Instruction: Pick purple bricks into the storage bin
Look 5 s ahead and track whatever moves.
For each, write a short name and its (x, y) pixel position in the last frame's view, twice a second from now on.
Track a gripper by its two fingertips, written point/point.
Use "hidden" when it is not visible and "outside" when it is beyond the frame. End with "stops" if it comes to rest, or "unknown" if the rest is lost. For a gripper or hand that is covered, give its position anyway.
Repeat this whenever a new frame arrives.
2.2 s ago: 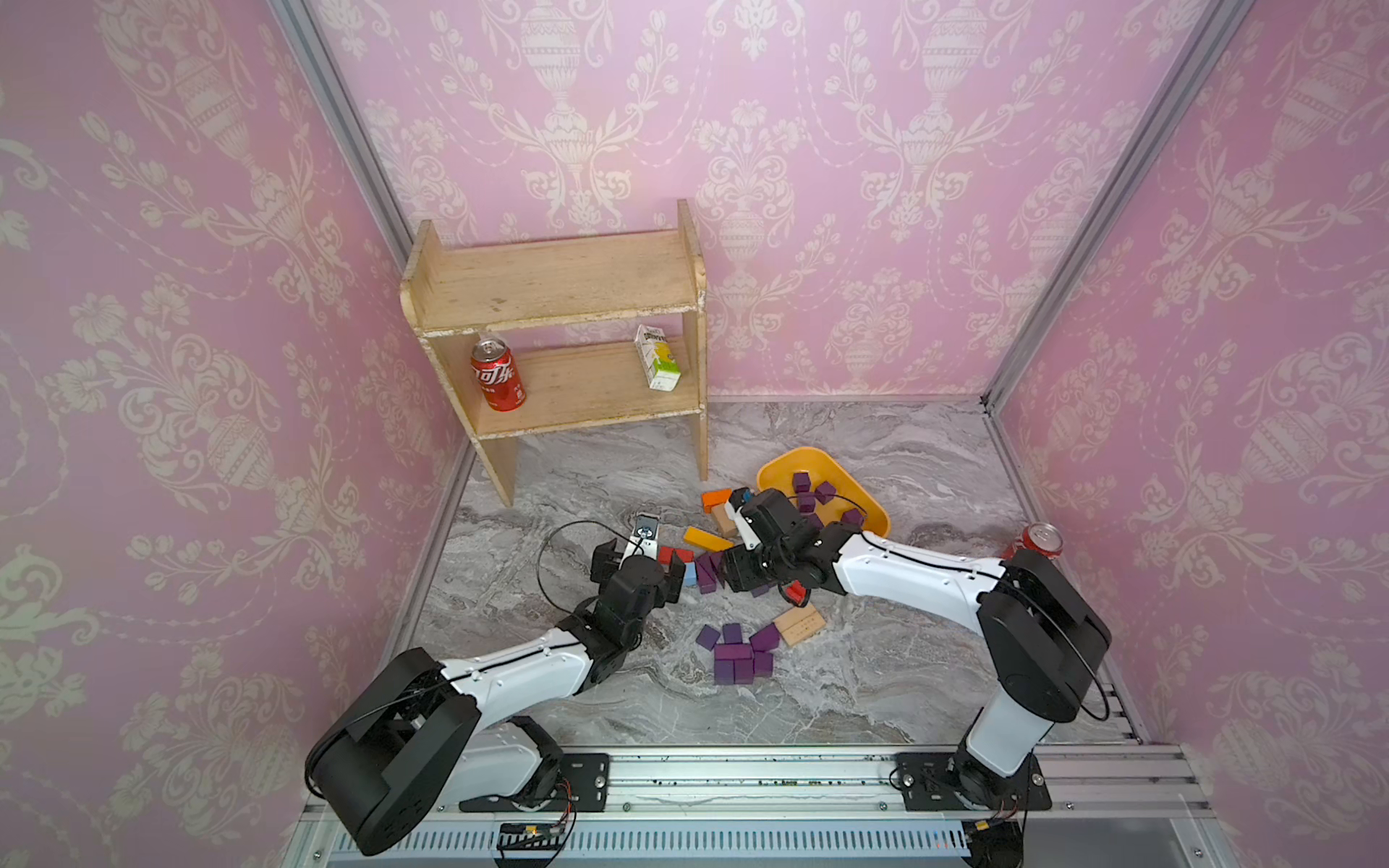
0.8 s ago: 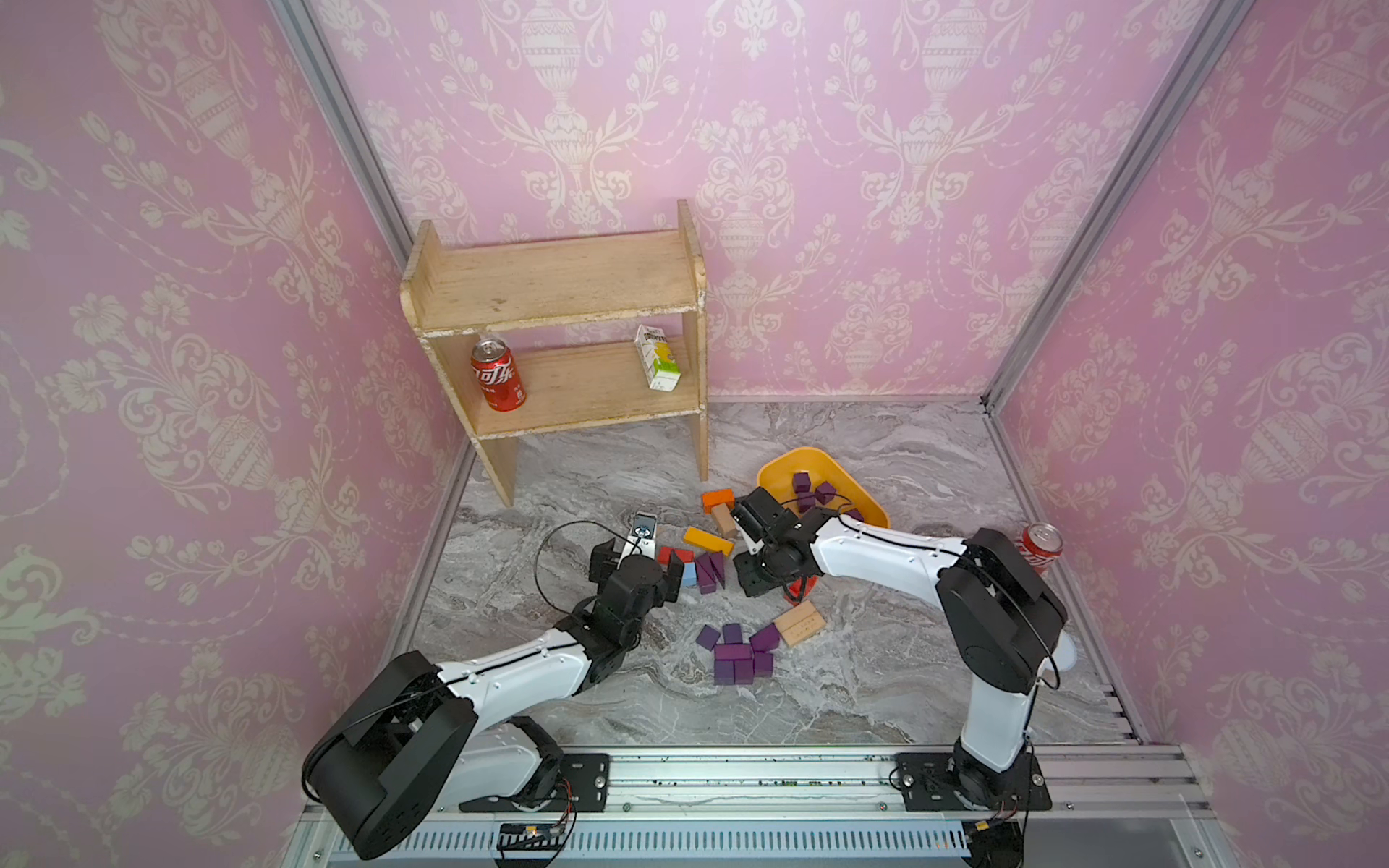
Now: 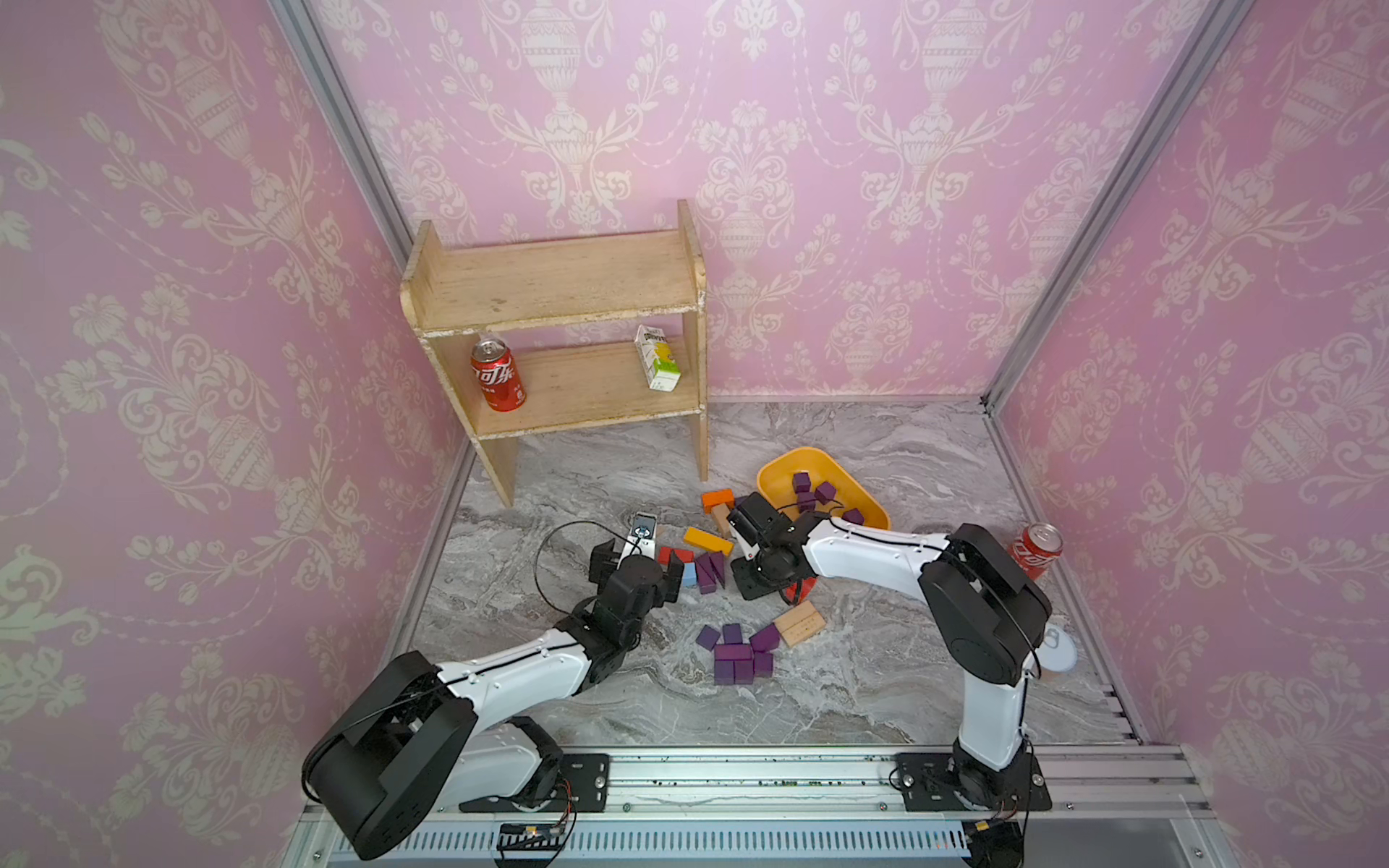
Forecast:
robot's right gripper: (741, 587)/(756, 581) (736, 554)/(751, 549) (796, 492)/(812, 491) (801, 497)/(833, 495) (732, 555)/(756, 547) (713, 568)/(737, 561) (717, 564)/(739, 556) (715, 564)/(737, 556) (708, 553)/(725, 546) (717, 561)/(733, 554) (719, 563)/(734, 556)

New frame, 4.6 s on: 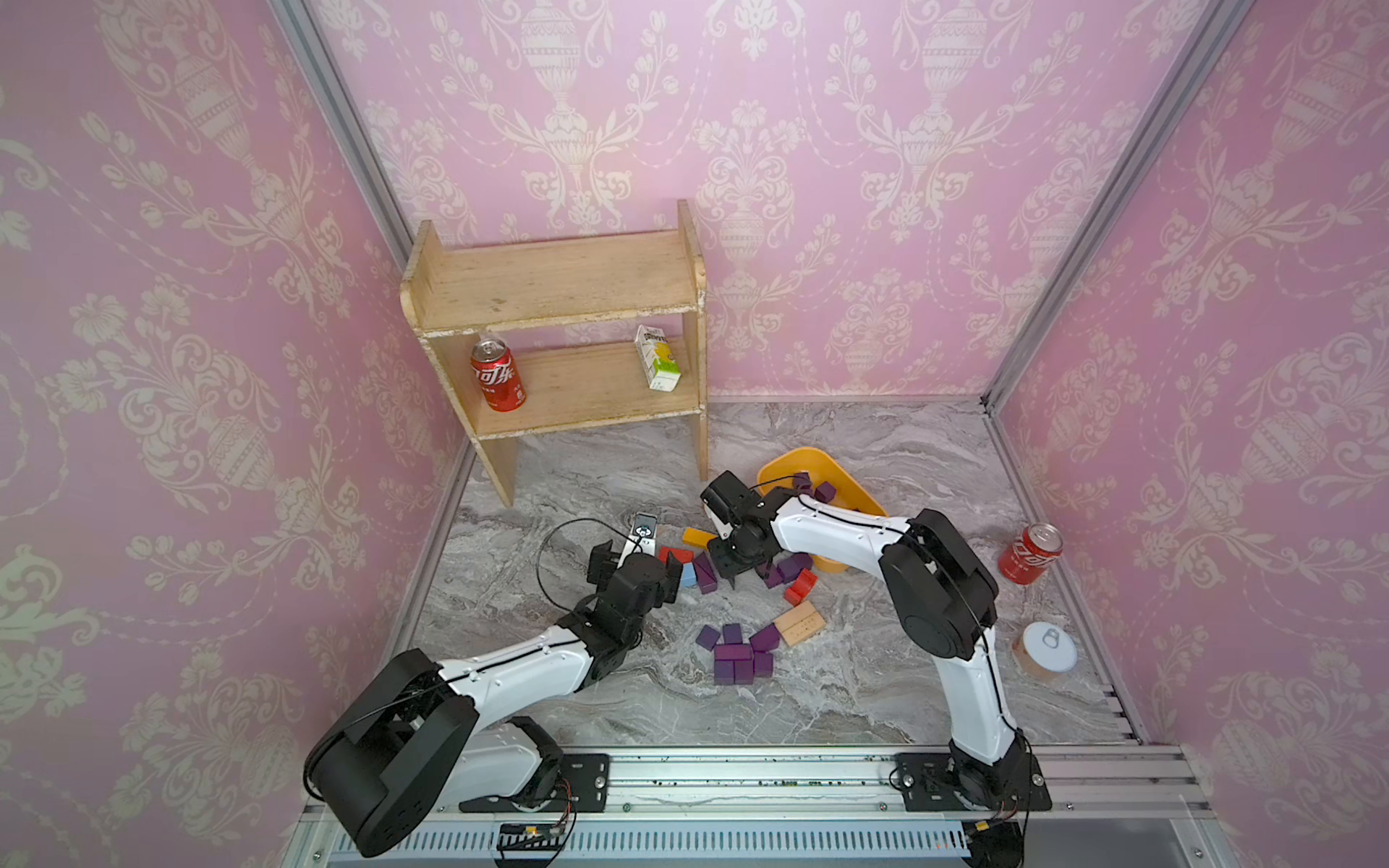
long purple brick: hidden hidden (764, 532) (818, 527) (839, 527) hidden hidden (840, 527) (840, 527) (840, 527) hidden
robot's left gripper: (613, 544)/(668, 555) (614, 543)/(668, 554) (614, 543)/(668, 554) (614, 543)/(668, 554) (614, 543)/(668, 554) (614, 544)/(668, 554) (624, 545)/(678, 559) (640, 534)/(693, 555) (635, 535)/(689, 556) (629, 536)/(684, 555) (656, 548)/(705, 575)
robot's right gripper: (720, 566)/(736, 559) (719, 560)/(732, 555) (726, 537)/(739, 532) (813, 479)/(827, 478) (812, 488)/(842, 486) (776, 552)/(802, 545) (787, 613)/(809, 593) (778, 633)/(796, 609) (768, 640)/(784, 614) (765, 625)/(781, 603) (771, 580)/(796, 562)

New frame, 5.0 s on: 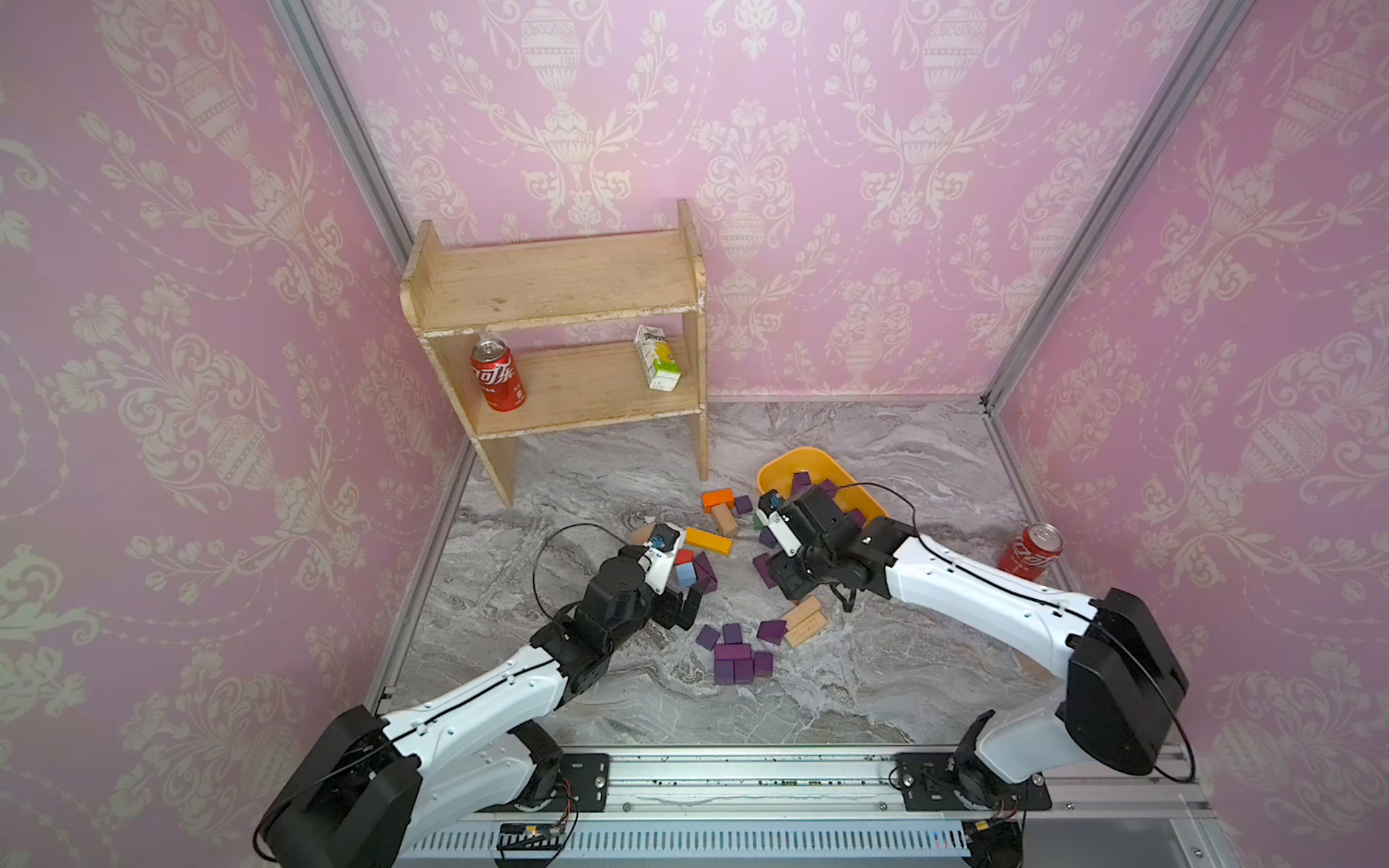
wide purple brick: (770, 631) hidden hidden hidden hidden hidden hidden hidden hidden hidden (796, 510)
robot's left gripper: (661, 551)/(708, 580) (701, 565)/(737, 606) (646, 544)/(697, 571) (641, 544)/(693, 570) (638, 543)/(690, 568) (637, 544)/(690, 568) (635, 543)/(688, 566) (631, 543)/(684, 565) (630, 545)/(683, 566) (631, 552)/(683, 574) (640, 550)/(693, 569)
robot's right gripper: (771, 575)/(797, 556) (788, 607)/(814, 583) (769, 640)/(787, 617) (763, 635)/(779, 615) (765, 635)/(781, 615) (766, 643)/(781, 624) (765, 635)/(776, 622) (753, 566)/(766, 556) (802, 495)/(818, 492) (796, 498)/(830, 493) (800, 538)/(833, 532)

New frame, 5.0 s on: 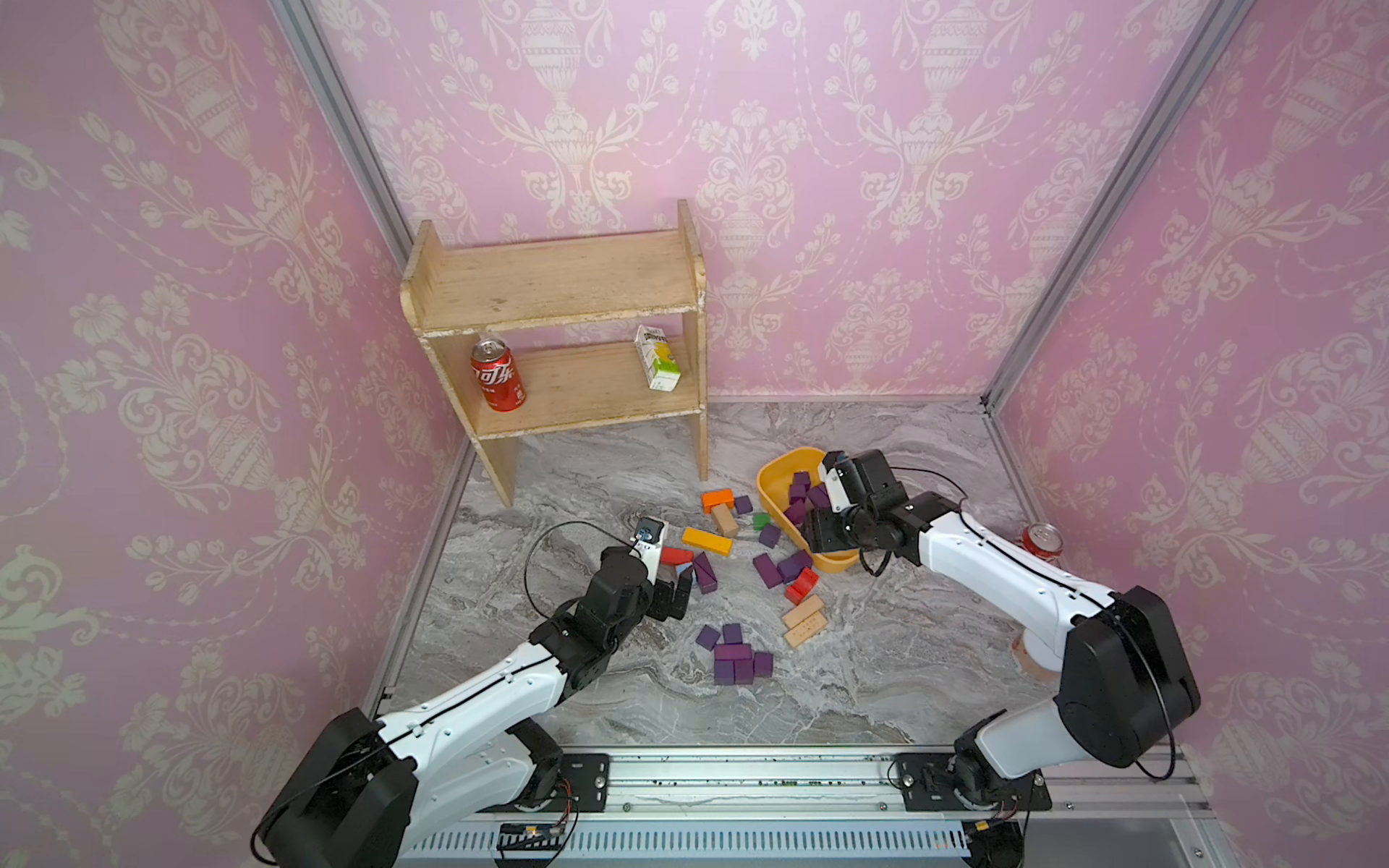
long purple brick: (766, 569) (766, 569) (766, 569) (766, 569) (766, 569) (766, 569) hidden hidden hidden (810, 514) (810, 514)
robot's left gripper: (639, 550)/(691, 569) (651, 550)/(703, 566) (664, 553)/(714, 573) (663, 551)/(713, 572) (663, 552)/(713, 573) (661, 551)/(710, 571) (654, 550)/(705, 569) (652, 541)/(704, 559) (652, 541)/(704, 559) (657, 538)/(709, 555) (690, 520)/(739, 538)
robot's right gripper: (802, 531)/(836, 526) (770, 575)/(797, 564) (746, 564)/(766, 556) (751, 562)/(770, 553) (752, 567)/(771, 559) (753, 568)/(766, 562) (757, 519)/(771, 515) (805, 491)/(820, 489) (792, 502)/(817, 500) (799, 501)/(826, 498) (810, 519)/(849, 517)

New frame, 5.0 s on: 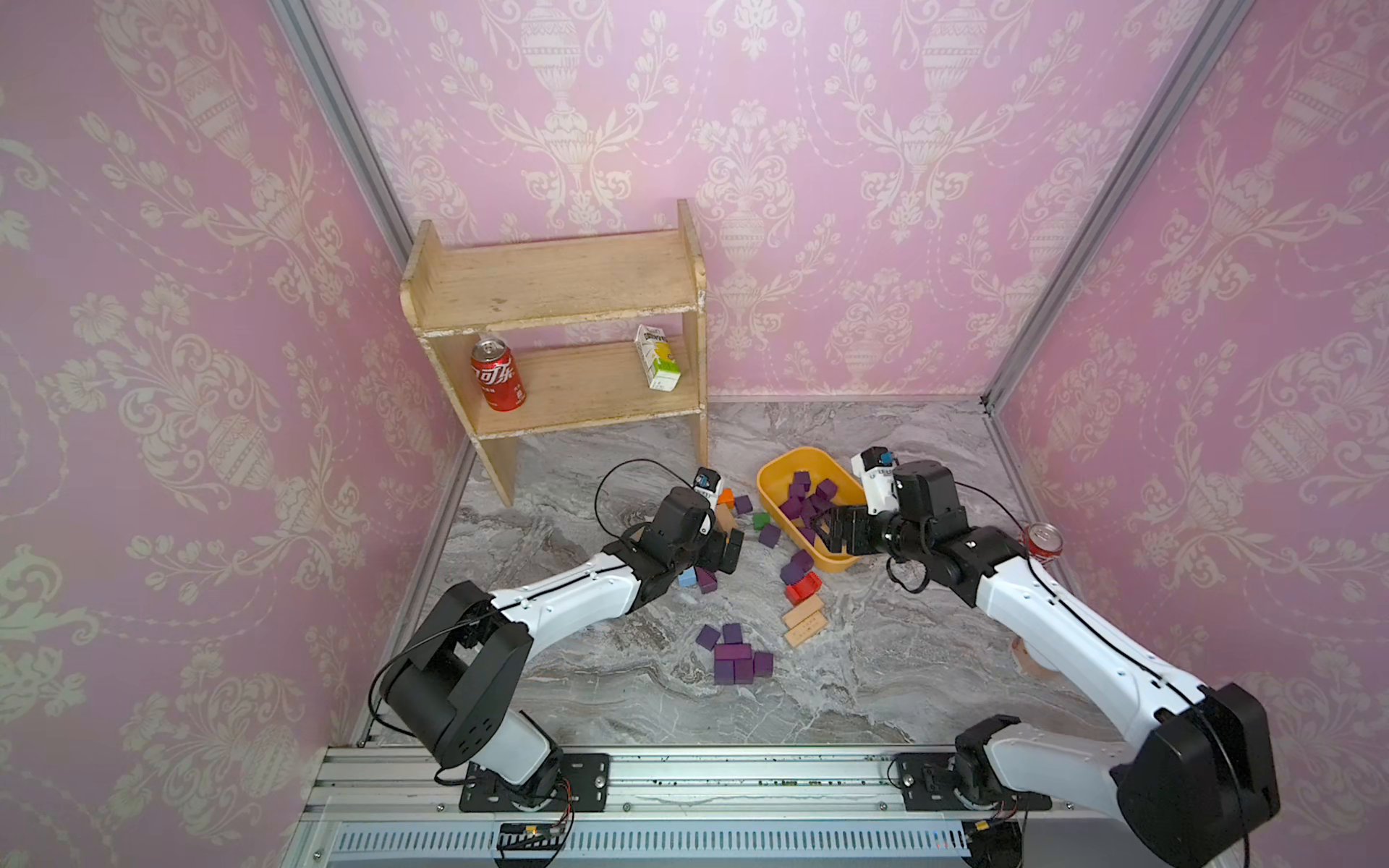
robot's left gripper: (692, 519)/(741, 537) (727, 519)/(765, 534) (743, 528)/(770, 539) (754, 530)/(776, 540) (758, 534)/(779, 543) (760, 536)/(780, 545) (761, 532)/(782, 542) (763, 533)/(778, 541) (760, 533)/(774, 540) (770, 509)/(785, 516) (793, 486)/(808, 494)
robot's right gripper: (811, 521)/(851, 518) (830, 542)/(877, 533) (841, 542)/(891, 531) (844, 541)/(896, 531) (847, 540)/(900, 531) stops

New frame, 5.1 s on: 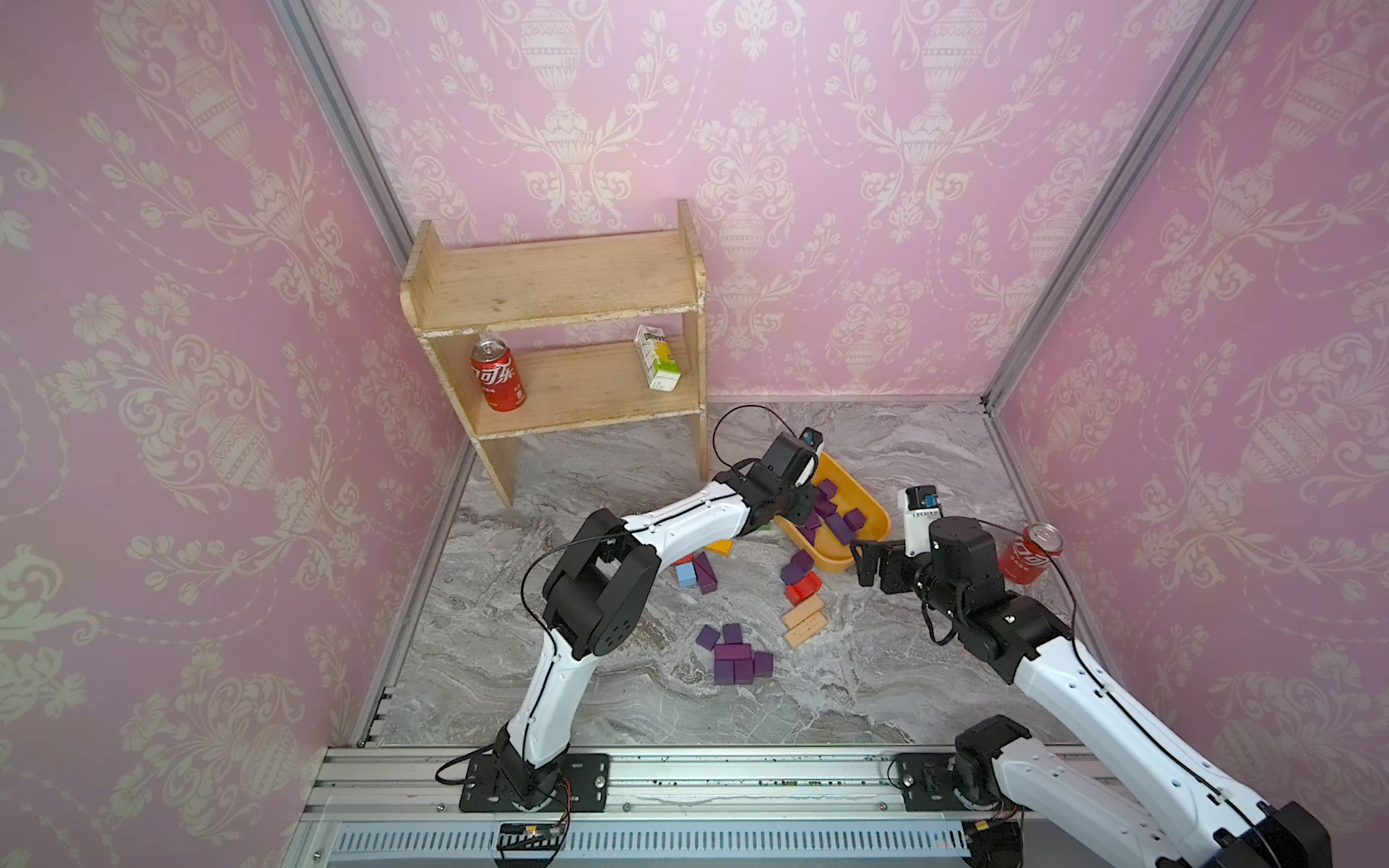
robot's left gripper: (794, 487)/(808, 495) (779, 479)/(800, 491) (750, 477)/(794, 501) (678, 490)/(730, 514) (605, 530)/(659, 540) (619, 537)/(671, 550) stops
robot's right gripper: (852, 543)/(907, 538) (851, 544)/(906, 538) (846, 548)/(900, 542) (775, 564)/(819, 547) (719, 581)/(751, 563) (727, 617)/(754, 599) (726, 635)/(752, 619) (725, 636)/(747, 621) (724, 635)/(744, 621) (728, 635)/(743, 624) (725, 583)/(739, 576)

